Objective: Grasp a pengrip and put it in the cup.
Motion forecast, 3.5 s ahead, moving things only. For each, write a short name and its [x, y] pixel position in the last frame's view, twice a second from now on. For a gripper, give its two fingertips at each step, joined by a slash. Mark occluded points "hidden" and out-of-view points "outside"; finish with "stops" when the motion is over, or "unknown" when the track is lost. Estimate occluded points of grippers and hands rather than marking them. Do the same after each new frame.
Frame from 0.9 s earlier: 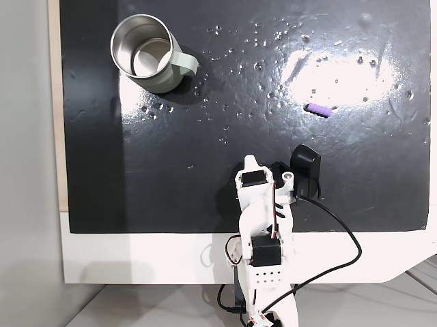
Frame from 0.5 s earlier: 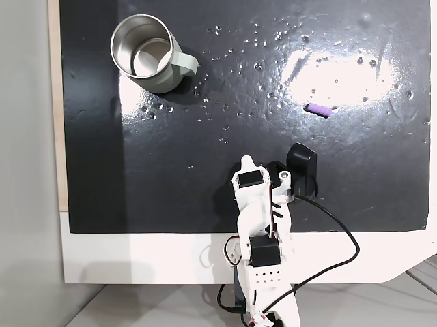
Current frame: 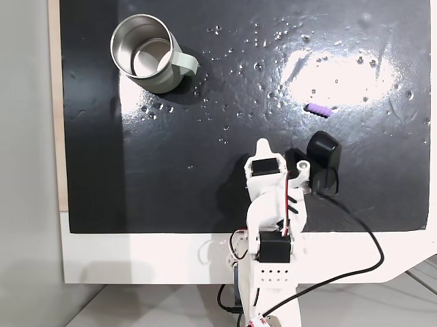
gripper: [268, 140]/[268, 140] [305, 117]/[309, 101] [321, 117]/[328, 96] [318, 122]/[323, 102] [317, 128]/[317, 128] [271, 80]/[271, 79] [186, 48]/[186, 47] [140, 44]/[140, 43]

